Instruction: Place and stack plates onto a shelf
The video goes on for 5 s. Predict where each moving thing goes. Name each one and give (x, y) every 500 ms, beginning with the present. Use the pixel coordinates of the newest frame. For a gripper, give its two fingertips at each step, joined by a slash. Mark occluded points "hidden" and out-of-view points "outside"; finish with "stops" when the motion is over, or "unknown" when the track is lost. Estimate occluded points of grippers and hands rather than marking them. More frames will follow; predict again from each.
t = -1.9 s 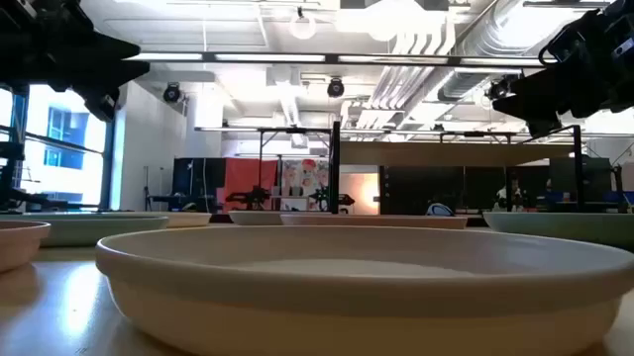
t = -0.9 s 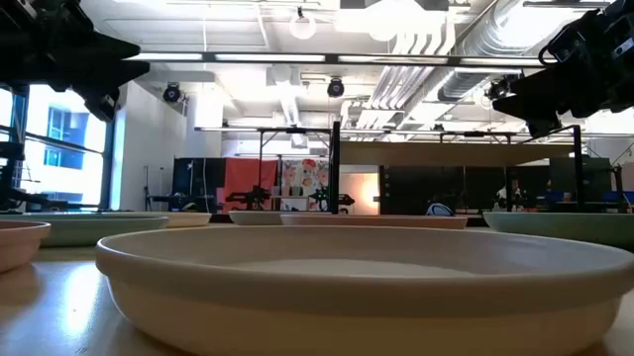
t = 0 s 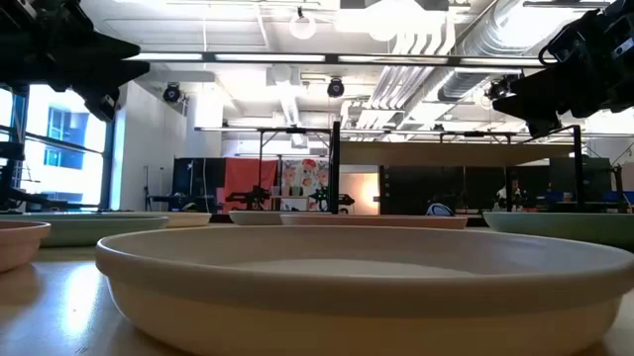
robot's left gripper: (148, 66)/(140, 53) (149, 66)/(141, 53) (149, 67)/(142, 54) (149, 66)/(142, 54) (154, 44)/(147, 29) (155, 39)/(149, 23) (156, 44)/(152, 29) (157, 46)/(153, 30) (157, 46)/(153, 31) (157, 46)/(153, 31) (158, 69)/(155, 54)
robot's right gripper: (510, 93)/(495, 107) (510, 93)/(495, 107) (510, 93)/(495, 107) (510, 93)/(495, 107) (509, 92)/(495, 108) (492, 56)/(485, 79) outside outside (368, 13)/(378, 32) (337, 88)/(353, 109) (328, 137)/(345, 157)

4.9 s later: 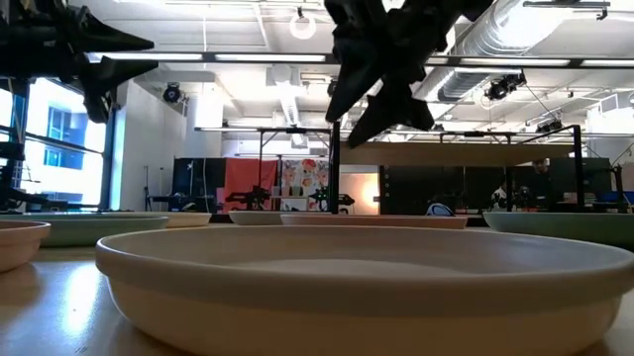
pink plate: (373, 223) (373, 223) (373, 223) (373, 223) (375, 223) (373, 210) (354, 176) (337, 139) (369, 121) (401, 104) (434, 95)
robot's left gripper: (158, 63)/(155, 49) (158, 73)/(155, 58) (158, 75)/(155, 60) (158, 77)/(155, 63) stops
robot's right gripper: (328, 126)/(345, 147) (337, 183)/(351, 198) (347, 198)/(355, 205) (355, 240)/(364, 240) (359, 242)/(362, 242) (346, 209)/(346, 209) (314, 147)/(314, 147) (281, 62)/(282, 62) outside (365, 26)/(365, 26) (405, 95)/(405, 95)

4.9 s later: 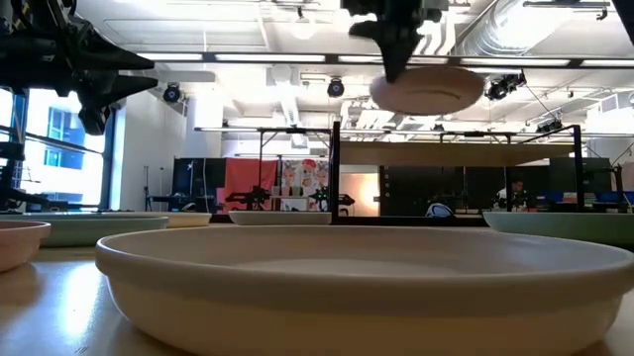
pink plate: (427, 90) (464, 114) (486, 131) (485, 135) stops
robot's left gripper: (157, 81)/(155, 67) (158, 83)/(156, 70) (159, 85)/(158, 72) (159, 85)/(158, 72) (159, 85)/(158, 72) (159, 85)/(158, 72) (158, 66)/(156, 53) (150, 12)/(150, 1) outside (249, 50)/(251, 47) (260, 124)/(261, 124)
robot's right gripper: (394, 85)/(394, 85) (442, 118)/(442, 118) (443, 138)/(443, 138) (447, 142)/(447, 142) (446, 144)/(446, 144) (442, 144)/(447, 142) (413, 115)/(421, 114) (384, 61)/(391, 63) (364, 33)/(370, 38) stops

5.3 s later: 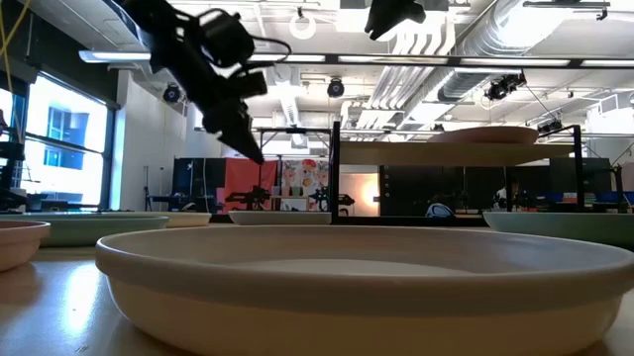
off-white plate: (280, 218) (280, 218) (278, 218) (267, 209) (259, 165) (259, 121) (260, 95) (264, 70) (267, 67) (288, 83) (340, 93)
robot's left gripper: (264, 163)/(264, 164) (260, 203)/(257, 206) (257, 225)/(255, 229) (255, 219)/(254, 219) (249, 164)/(249, 164) (222, 120)/(222, 120) (215, 102)/(214, 102) (214, 81)/(214, 81) (215, 80)/(214, 81) (218, 79)/(210, 85) (229, 86)/(222, 93)
robot's right gripper: (367, 33)/(371, 39) (366, 33)/(371, 38) (366, 33)/(371, 38) (366, 33)/(371, 38) (366, 33)/(372, 39) (354, 39)/(362, 46) (337, 53)/(348, 59) (328, 64)/(340, 70) (332, 66)/(333, 67) (344, 73)/(344, 73) (385, 81)/(385, 81)

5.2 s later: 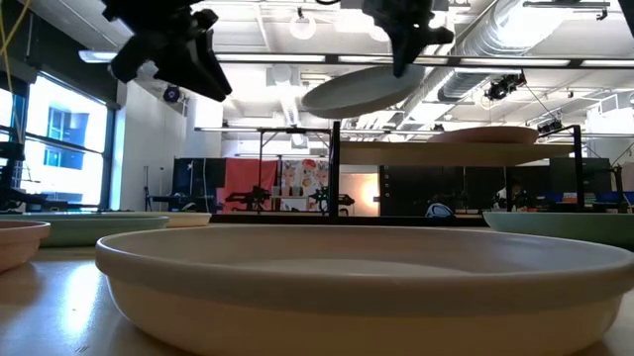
off-white plate: (363, 91) (407, 104) (424, 107) (439, 81) (459, 93) (471, 119) (475, 121) (481, 124) (480, 132) stops
robot's left gripper: (232, 93)/(227, 99) (236, 102)/(234, 107) (234, 110)/(234, 116) (232, 115)/(232, 120) (232, 115)/(232, 120) (233, 116)/(233, 121) (233, 116)/(233, 121) (233, 116)/(233, 121) (225, 127)/(224, 130) (190, 148)/(189, 149) (188, 149)/(187, 150)
robot's right gripper: (400, 77)/(400, 77) (433, 92)/(433, 92) (451, 95)/(451, 95) (472, 64)/(472, 64) (503, 85)/(503, 85) (519, 115)/(519, 115) (519, 114)/(525, 115) (514, 105)/(528, 109) (502, 72)/(514, 81) (468, 57)/(480, 68) (431, 66)/(447, 81)

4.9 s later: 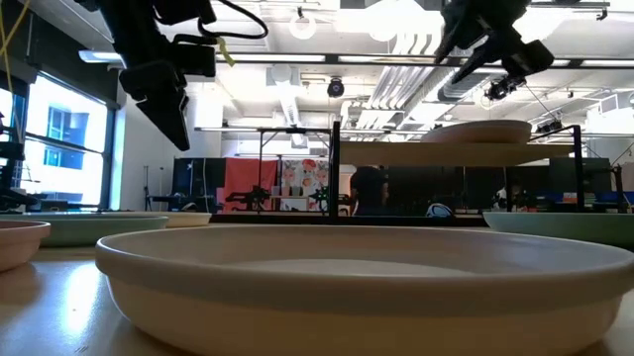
robot's right gripper: (436, 67)/(450, 81) (456, 73)/(483, 88) (527, 115)/(573, 128) (568, 139)/(619, 150) outside outside outside outside outside outside outside

